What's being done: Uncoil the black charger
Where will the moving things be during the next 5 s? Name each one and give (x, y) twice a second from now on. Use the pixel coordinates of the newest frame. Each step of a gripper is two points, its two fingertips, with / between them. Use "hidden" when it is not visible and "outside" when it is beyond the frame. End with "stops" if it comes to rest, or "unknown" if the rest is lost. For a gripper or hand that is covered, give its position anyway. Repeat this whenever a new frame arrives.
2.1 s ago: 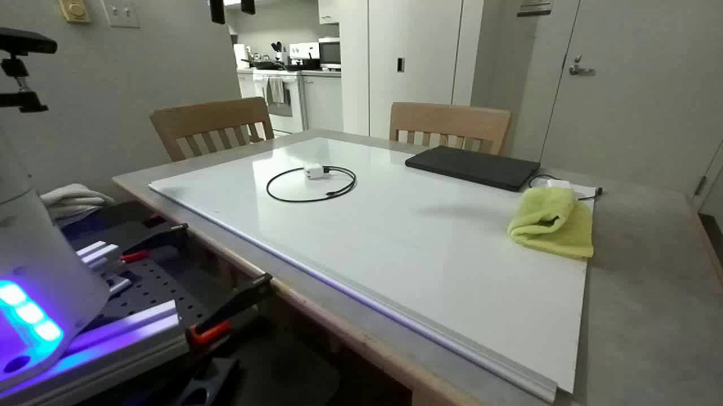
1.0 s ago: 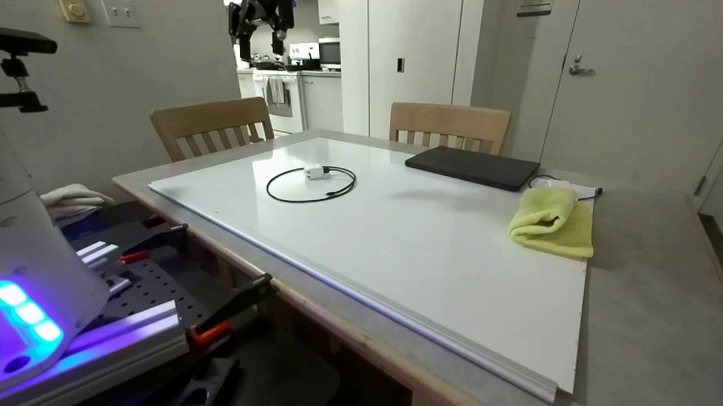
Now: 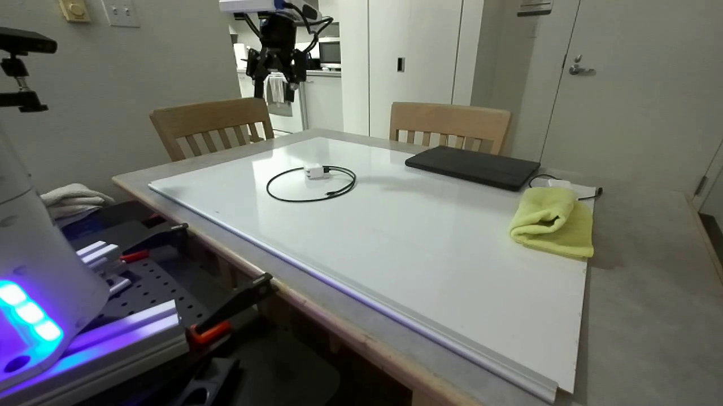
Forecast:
gripper: (290, 102)/(261, 99) (298, 120)/(275, 117) (305, 137)/(288, 132) (310, 148)/(300, 142) (303, 157)/(296, 150) (307, 161)/(300, 154) (307, 168)/(301, 159) (310, 168)/(303, 159) (316, 176)/(306, 166) (316, 179)/(306, 167) (313, 180)/(307, 173)

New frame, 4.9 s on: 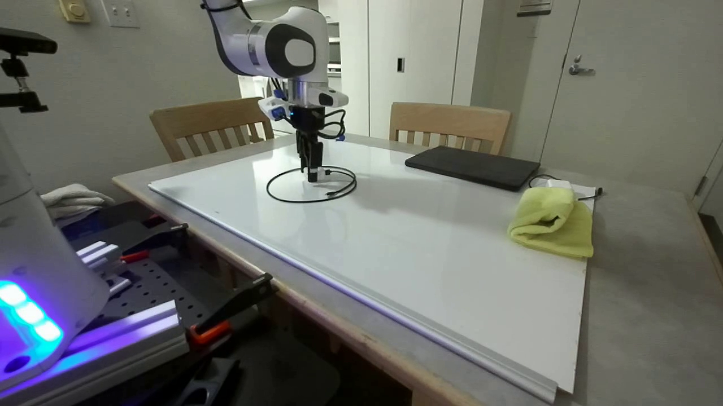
white power adapter: (315, 174) (320, 175) (342, 164) (351, 160) (361, 165) (367, 171) (360, 175) (350, 180) (347, 180) (349, 192) (352, 197)
black charger cable: (315, 186) (317, 186) (328, 183) (333, 182) (338, 185) (340, 188) (333, 192) (318, 196) (315, 196) (306, 198) (303, 198)
gripper: (313, 180)/(305, 172) (318, 179)/(311, 174) (340, 169)/(334, 166) (345, 164)/(341, 163) (355, 168)/(355, 169) (360, 175)/(364, 176) (350, 177)/(361, 180) (341, 187)/(359, 191) (337, 188)/(356, 192) (331, 195)/(353, 202) (335, 198)/(359, 206)

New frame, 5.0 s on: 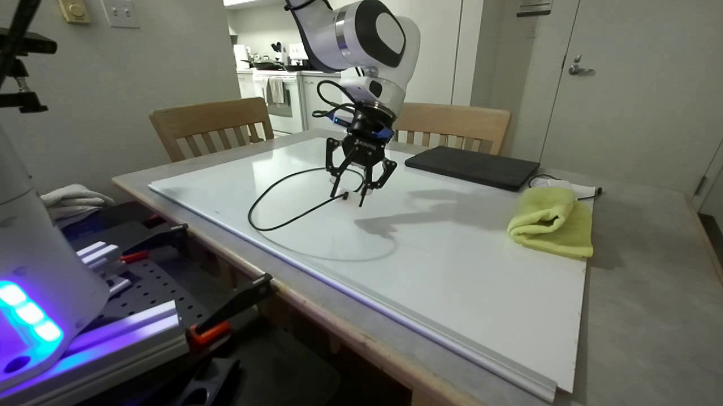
white power adapter: (352, 197) (351, 196) (357, 196) (388, 209) (402, 217) (418, 228) (411, 246) stops
black charger cable: (303, 198) (300, 197) (297, 194) (310, 196) (315, 198) (319, 202) (314, 209) stops
gripper: (335, 198)/(359, 206) (336, 198)/(359, 206) (349, 196)/(370, 206) (390, 210)/(409, 223) (404, 217)/(421, 231) (423, 225)/(432, 241) (415, 229)/(424, 260) (403, 181)/(428, 197) (386, 165)/(428, 173) (389, 162)/(438, 167) (375, 159)/(423, 169)

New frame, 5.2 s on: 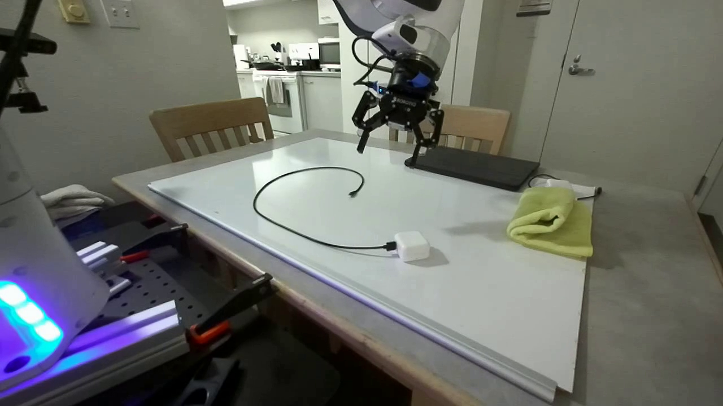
gripper: (363, 153)/(410, 166) (330, 141)/(374, 159) (339, 148)/(380, 161) (329, 160)/(368, 169) (324, 168)/(364, 178) (340, 167)/(377, 168) (341, 181)/(378, 182) (344, 188)/(379, 189) (357, 187)/(380, 188) (364, 186)/(367, 186) (363, 183)/(365, 183)

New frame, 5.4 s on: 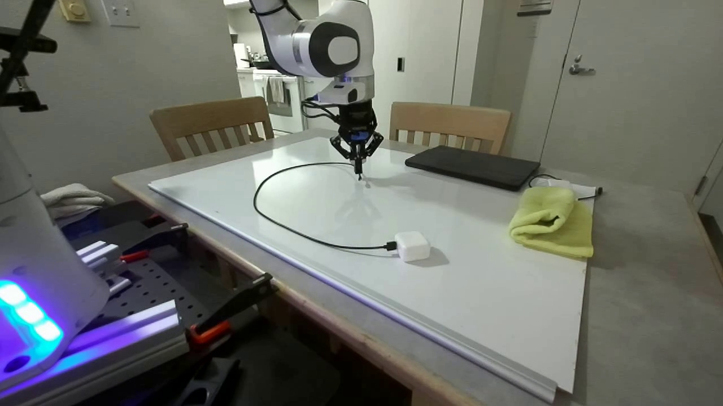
black charger cable: (313, 208) (312, 205) (310, 202) (310, 201) (306, 200) (302, 199) (299, 199) (295, 198) (290, 198) (286, 197) (281, 197)
gripper: (358, 172)/(359, 172) (354, 165)/(355, 165) (342, 149)/(343, 148) (342, 150)/(343, 149) (335, 142)/(336, 142) (330, 143)/(330, 142) (326, 142)/(326, 141) (309, 133)/(309, 132) (307, 133)/(307, 133) (280, 130)/(279, 130) (280, 131)/(279, 131)

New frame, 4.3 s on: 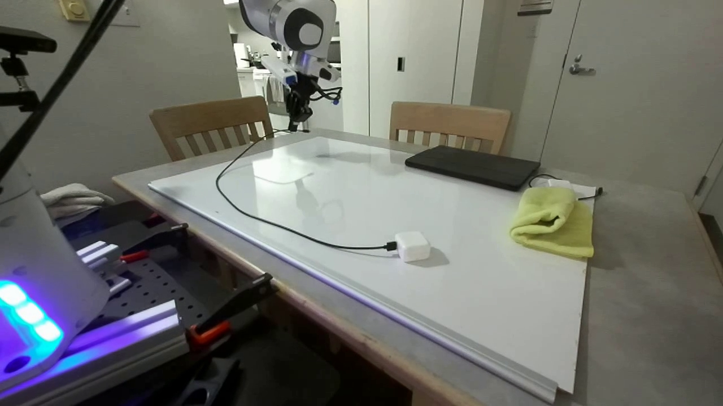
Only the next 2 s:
black charger cable: (288, 197) (283, 197) (278, 197) (273, 199) (274, 205)
gripper: (292, 131)/(291, 131) (282, 131)/(282, 131) (266, 129)/(265, 129) (241, 130)/(240, 130) (253, 132)/(240, 125)

